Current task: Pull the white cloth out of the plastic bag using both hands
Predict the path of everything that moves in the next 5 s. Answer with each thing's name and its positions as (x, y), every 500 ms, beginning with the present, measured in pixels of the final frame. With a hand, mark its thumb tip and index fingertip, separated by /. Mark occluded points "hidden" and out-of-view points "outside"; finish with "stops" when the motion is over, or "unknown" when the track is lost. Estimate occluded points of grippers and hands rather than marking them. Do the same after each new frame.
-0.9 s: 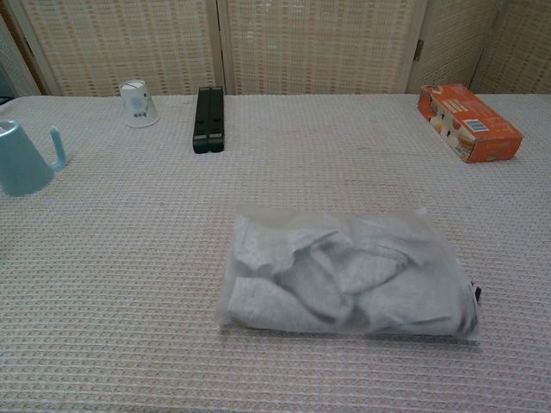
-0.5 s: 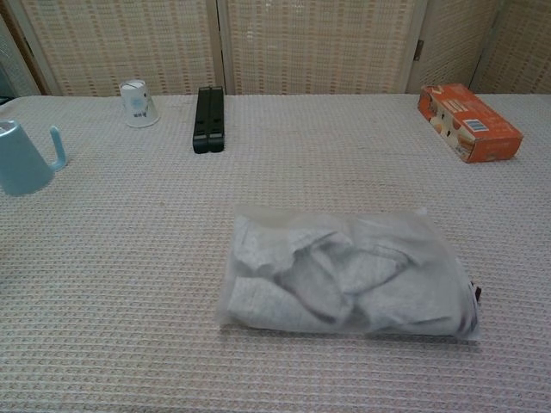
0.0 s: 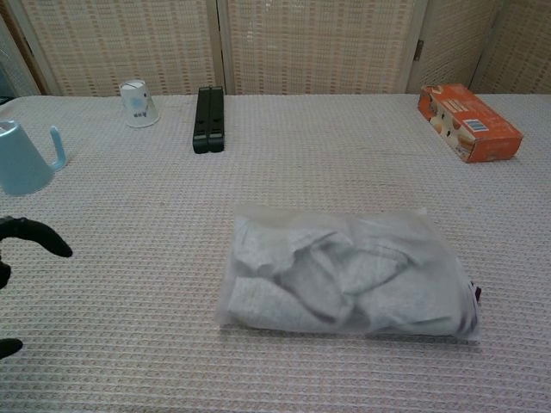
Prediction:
translucent plastic bag: (346, 274) (346, 274) (346, 274) (346, 274) (345, 274) (342, 274) (340, 273) (338, 272) (335, 271) stops
white cloth with maroon trim: (348, 275) (348, 275) (348, 275) (348, 275) (347, 275) (344, 275) (342, 275) (340, 274) (338, 273) stops
left robot hand: (21, 344)/(70, 254) (167, 353)/(177, 314) (210, 326)/(225, 296) (230, 319)/(238, 303) (237, 313)/(242, 305) (234, 309)/(238, 304) (230, 306)/(234, 300) (228, 301)/(231, 295) (224, 295)/(228, 290) (223, 293)/(227, 287) (223, 291)/(227, 286)
right robot hand: outside outside outside outside outside (549, 281)/(533, 239) (526, 294)/(506, 259) (490, 303)/(471, 273) (470, 304)/(456, 278) (472, 307)/(456, 280) (463, 303)/(448, 273)

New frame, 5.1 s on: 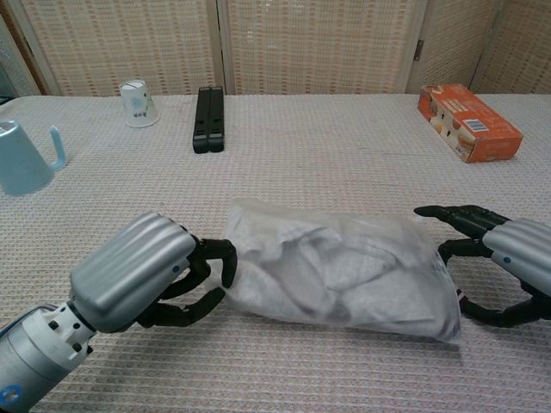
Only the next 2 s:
translucent plastic bag: (334, 269) (331, 268) (326, 267) (264, 231) (220, 216)
white cloth with maroon trim: (337, 271) (335, 270) (353, 272) (406, 255) (440, 244)
left robot hand: (223, 291)/(226, 286) (219, 283)/(223, 279) (205, 267)/(209, 262) (145, 217)/(149, 212) (102, 206)/(105, 202)
right robot hand: (459, 301)/(444, 271) (456, 294)/(443, 276) (490, 273)/(474, 263) outside outside

